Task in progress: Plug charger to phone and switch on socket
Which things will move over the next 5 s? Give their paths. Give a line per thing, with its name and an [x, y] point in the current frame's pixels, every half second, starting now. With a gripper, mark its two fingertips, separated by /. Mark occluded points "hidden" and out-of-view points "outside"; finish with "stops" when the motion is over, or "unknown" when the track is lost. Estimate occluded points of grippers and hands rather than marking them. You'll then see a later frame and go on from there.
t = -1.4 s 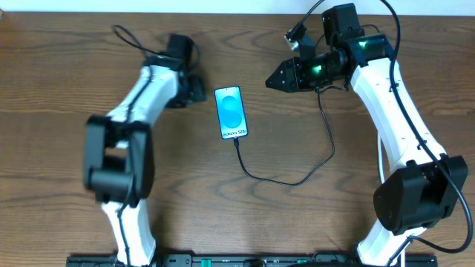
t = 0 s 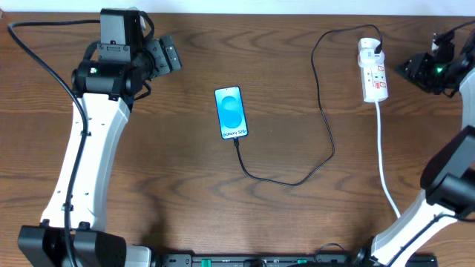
robot's right gripper: [396, 67]/[410, 75] [391, 63]/[419, 73] [374, 68]/[405, 77] [382, 68]/[412, 81] [390, 65]/[417, 81] [385, 64]/[412, 80] [385, 66]/[411, 82] [383, 66]/[409, 82] [380, 68]/[407, 83] [382, 67]/[408, 83] [384, 64]/[409, 79]

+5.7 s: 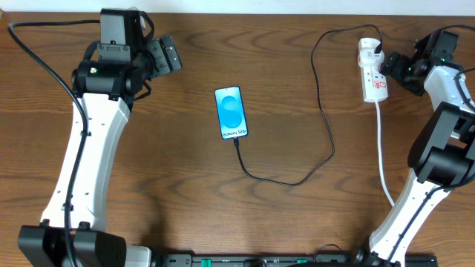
robot's right gripper: [383, 66]/[408, 80] [381, 67]/[406, 81] [384, 64]/[407, 80] [383, 64]/[405, 80] [383, 65]/[405, 80] [382, 66]/[403, 79] [381, 67]/[403, 81] [374, 72]/[402, 85] [391, 87]/[434, 95] [390, 159]/[449, 154] [374, 202]/[436, 186]

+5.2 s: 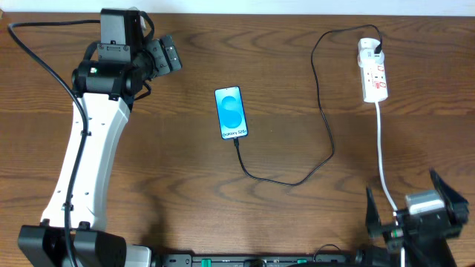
robot's left gripper: [135, 60]/[173, 49] [135, 60]/[173, 49] [135, 60]/[173, 49] [135, 60]/[173, 49] [135, 60]/[173, 49] [120, 60]/[162, 51] [115, 86]/[159, 92] [130, 136]/[171, 146] [132, 144]/[172, 154] stops
robot's right gripper: [369, 184]/[428, 169] [343, 151]/[390, 139] [343, 152]/[385, 149] stops

